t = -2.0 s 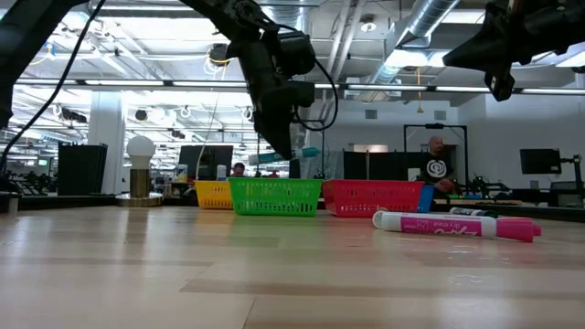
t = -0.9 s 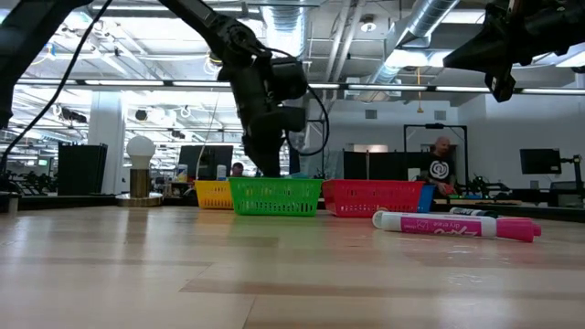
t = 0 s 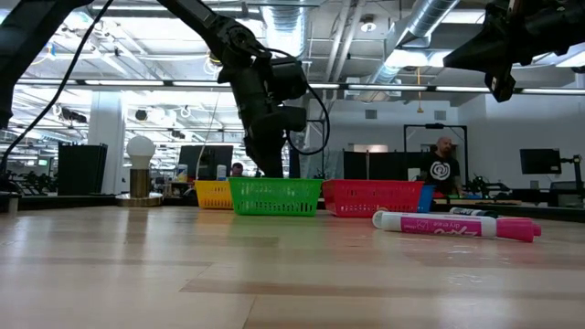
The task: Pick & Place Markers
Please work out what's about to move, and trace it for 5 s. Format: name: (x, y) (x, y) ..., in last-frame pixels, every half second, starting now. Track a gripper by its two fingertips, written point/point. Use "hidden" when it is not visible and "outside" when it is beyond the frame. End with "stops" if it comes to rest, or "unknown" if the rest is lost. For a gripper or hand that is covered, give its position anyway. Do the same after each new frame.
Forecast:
black marker: (474, 214) (474, 214) (474, 214) (474, 214) (474, 214) (474, 214) (474, 214) (480, 214) (488, 207) (452, 134) (400, 61)
robot's left gripper: (277, 186)/(279, 185) (281, 161)/(285, 157) (274, 81)/(280, 73) (263, 77)/(270, 71) (257, 81)/(265, 75) (257, 81)/(265, 75) (258, 80)/(266, 74) (260, 78)/(268, 72) (261, 77)/(269, 71) (267, 73)/(274, 63) (293, 30)/(293, 8)
robot's right gripper: (441, 64)/(441, 64) (438, 50)/(438, 50) (448, 25)/(447, 41) (477, 69)/(483, 81) (478, 119)/(494, 125) (476, 170)/(499, 173) (468, 201)/(492, 205) (480, 227)/(501, 228) (494, 217)/(501, 217) (476, 153)/(483, 157) (387, 58)/(389, 65)

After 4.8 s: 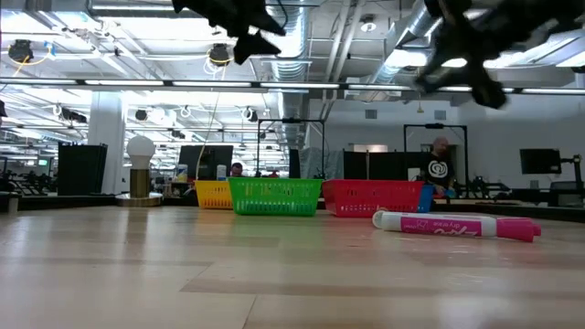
black marker: (424, 80) (365, 31) (356, 12) (355, 13) (354, 12) (354, 12) (351, 16) (311, 70) (286, 135) (282, 165) (282, 187)
robot's left gripper: (281, 53)/(284, 36) outside (341, 18)/outside (353, 13)/outside (362, 14)/outside (362, 3)/outside (361, 6)/outside (330, 56)/(331, 50) (301, 125)/(302, 122) (285, 177)/(285, 177) (287, 195)/(287, 194)
robot's right gripper: (418, 90)/(421, 97) (361, 36)/(362, 43) (350, 10)/(350, 18) (350, 13)/(350, 21) (349, 14)/(350, 22) (349, 13)/(350, 21) (349, 11)/(350, 24) (364, 19)/(365, 46) (379, 27)/(380, 53) stops

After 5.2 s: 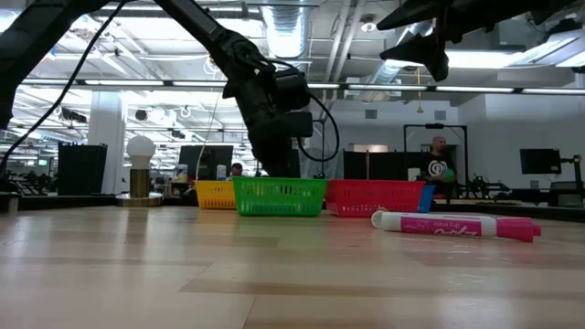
pink marker: (460, 226) (460, 226) (460, 226) (460, 226) (460, 226) (460, 226) (460, 226) (460, 226) (460, 226) (460, 226) (448, 186)
robot's left gripper: (290, 195)/(290, 192) (293, 194)/(291, 192) (295, 163)/(296, 158) (295, 136)/(298, 122) (271, 168)/(280, 159) (235, 210)/(244, 208) (225, 184)/(237, 171) (213, 87)/(223, 73) (174, 93)/(182, 79) (174, 93)/(180, 78) (178, 90)/(184, 76)
robot's right gripper: (377, 30)/(380, 56) (377, 29)/(380, 55) (377, 29)/(380, 55) (378, 30)/(379, 55) (389, 20)/(386, 49) (397, 13)/(391, 45) (406, 7)/(397, 42) (437, 35)/(425, 72) (496, 95)/(478, 124) (475, 184)/(468, 198) (488, 249)/(484, 248)

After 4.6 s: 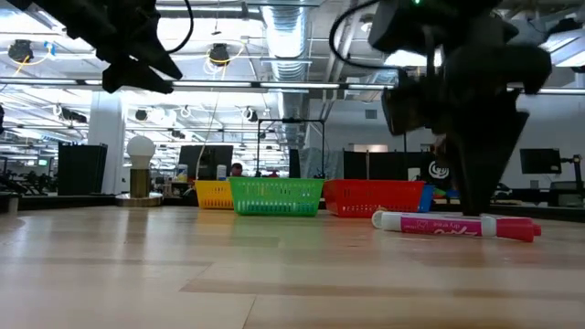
pink marker: (460, 226) (446, 176) (431, 127) hidden hidden hidden hidden hidden hidden (246, 34) (277, 97)
robot's left gripper: (174, 93)/(181, 79) (178, 89)/(184, 75) (188, 75)/(192, 57) outside outside outside outside outside outside (258, 31)/(257, 23) (292, 90)/(293, 85)
robot's right gripper: (477, 200)/(470, 211) (482, 245)/(480, 244) (452, 142)/(451, 146) outside outside outside outside outside (275, 2)/(276, 16) outside/(335, 6) outside/(378, 7)

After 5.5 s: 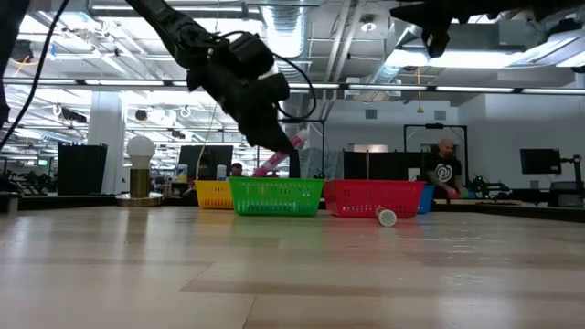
pink marker: (281, 154) (278, 164) (276, 195) hidden hidden hidden hidden hidden hidden hidden hidden
robot's left gripper: (293, 154)/(293, 152) (285, 166)/(285, 164) (285, 182)/(285, 180) (290, 167)/(291, 164) (287, 69)/(288, 61) (268, 20)/(269, 10) (248, 21)/(247, 10) (245, 29)/(244, 19) (242, 35)/(242, 25) stops
robot's right gripper: (393, 0)/(390, 13) (391, 1)/(388, 14) (391, 1)/(388, 14) (391, 1)/(388, 14) outside/(387, 5) (372, 20)/(372, 34) (400, 102)/(411, 112) (395, 164)/(409, 169) (372, 194)/(386, 200) (376, 198)/(391, 203) (380, 205)/(394, 209)

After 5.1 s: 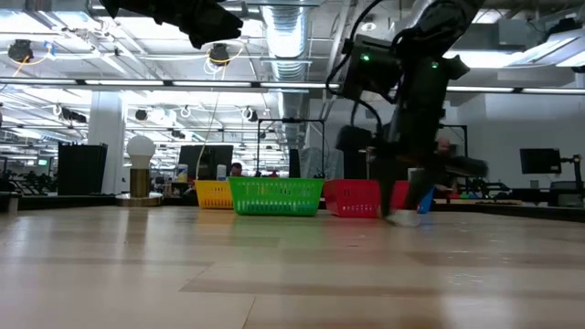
light green marker: (399, 217) (399, 216) (367, 147) (335, 79) (303, 10) (301, 2) stops
robot's left gripper: (242, 34)/(242, 26) (243, 32)/(243, 24) (243, 33)/(243, 24) (243, 30)/(243, 14) (253, 2)/outside (287, 3)/outside (300, 10)/outside outside outside outside outside
robot's right gripper: (379, 212)/(393, 216) (393, 224)/(407, 227) (392, 209)/(402, 211) (340, 78)/(346, 84) (300, 9)/(303, 16) outside/(296, 1) stops

